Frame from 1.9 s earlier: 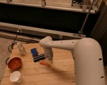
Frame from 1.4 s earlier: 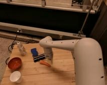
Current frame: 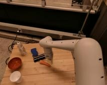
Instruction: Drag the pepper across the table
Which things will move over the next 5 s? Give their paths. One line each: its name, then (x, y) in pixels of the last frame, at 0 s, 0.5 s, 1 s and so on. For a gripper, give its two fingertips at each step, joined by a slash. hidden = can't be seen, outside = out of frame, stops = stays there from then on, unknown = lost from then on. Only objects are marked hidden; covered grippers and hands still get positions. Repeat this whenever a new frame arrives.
orange-red pepper: (45, 64) (45, 64) (45, 64) (45, 64) (45, 64) (45, 64) (45, 64) (44, 65) (42, 65) (40, 65) (36, 65)
robot's right gripper: (51, 63)/(51, 66) (49, 60)/(49, 63) (46, 58)/(46, 64) (45, 57)/(44, 66) (44, 58)/(43, 68) (43, 59)/(42, 69) (43, 60)/(42, 68) (43, 63)/(42, 66) (42, 63)/(42, 65) (40, 64)/(40, 66) (34, 64)/(34, 66)

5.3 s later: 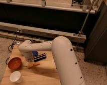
orange-red pepper: (33, 65) (31, 65) (30, 62) (33, 58) (33, 54) (32, 53) (30, 52) (29, 51) (29, 51) (31, 51) (33, 52)
blue sponge: (34, 52) (34, 52) (35, 52) (36, 50) (37, 48) hidden hidden hidden hidden (37, 47) (37, 47)
black block with white stripes: (40, 58) (40, 58) (40, 57) hidden hidden hidden hidden hidden (43, 55) (43, 55) hidden
clear plastic bottle: (22, 49) (22, 49) (22, 49) (22, 49) (22, 49) (22, 49) (21, 49) (20, 49) (20, 50) stops
robot's right gripper: (31, 64)/(32, 66) (28, 64)/(28, 65) (29, 60)/(29, 61) (32, 56)/(32, 57) (33, 54)/(33, 55) (33, 52)/(33, 53) (31, 50)/(32, 52) (29, 50)/(29, 51) (30, 51)/(30, 52) (31, 51)/(32, 51) (32, 53)/(32, 53)

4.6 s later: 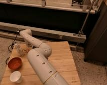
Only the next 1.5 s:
orange-red pepper: (31, 51) (33, 53) (34, 58) (34, 63)
robot's right gripper: (32, 51)/(32, 52) (32, 54)/(33, 54) (34, 59)/(34, 60) (35, 64)/(35, 65)

